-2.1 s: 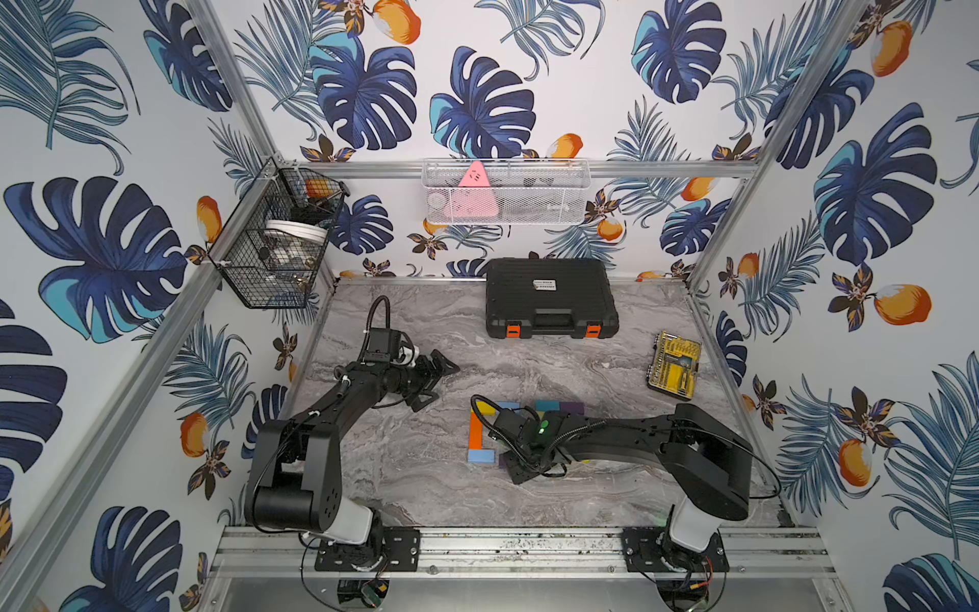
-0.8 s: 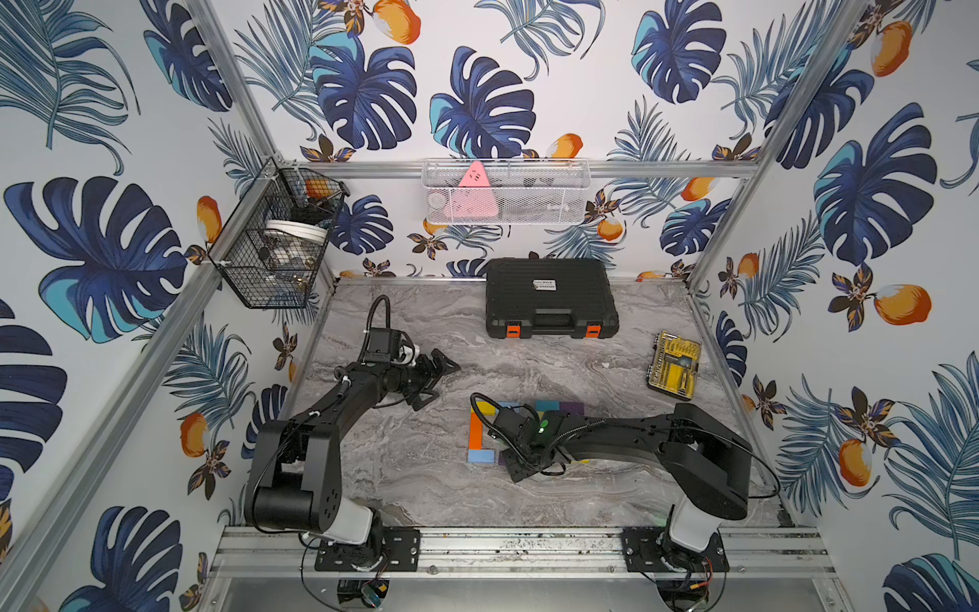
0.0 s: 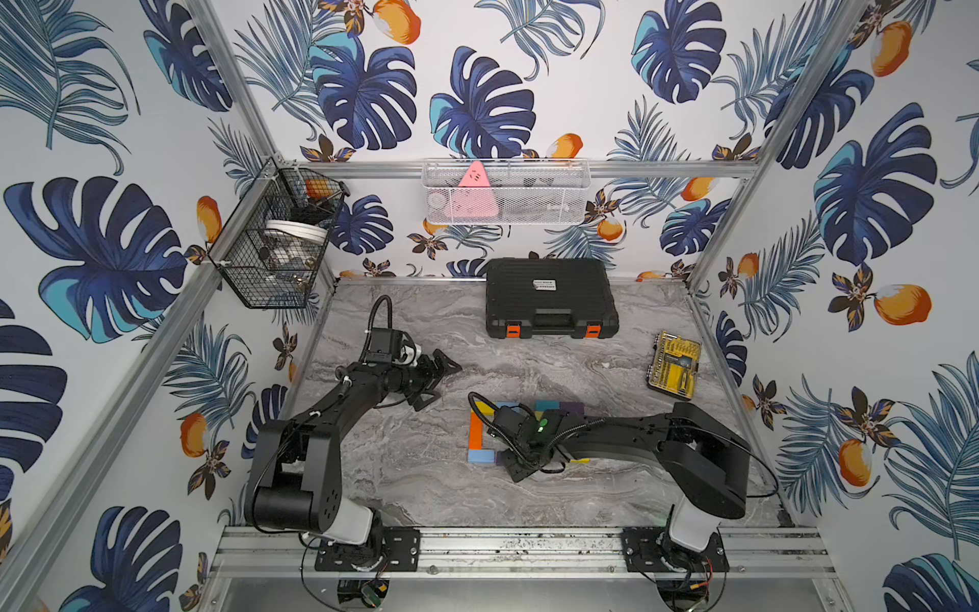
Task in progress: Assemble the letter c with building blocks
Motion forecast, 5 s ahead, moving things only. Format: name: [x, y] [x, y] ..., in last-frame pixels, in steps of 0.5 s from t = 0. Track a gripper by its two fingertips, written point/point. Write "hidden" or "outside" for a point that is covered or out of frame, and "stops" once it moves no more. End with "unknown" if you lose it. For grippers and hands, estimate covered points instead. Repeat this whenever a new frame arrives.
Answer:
left gripper: [462, 367]/[441, 396] [463, 368]/[441, 396] [463, 368]/[442, 396] [462, 365]/[444, 384] [460, 357]/[449, 355] [457, 355]/[453, 332] [444, 372]/[441, 351] [431, 390]/[429, 371] stops
right gripper: [508, 465]/[508, 450] [507, 465]/[507, 449] [507, 464]/[507, 449] [526, 444]/[528, 427] [574, 396]/[581, 374] [618, 355]/[629, 329] [614, 370]/[622, 348] [611, 386]/[616, 368] stops

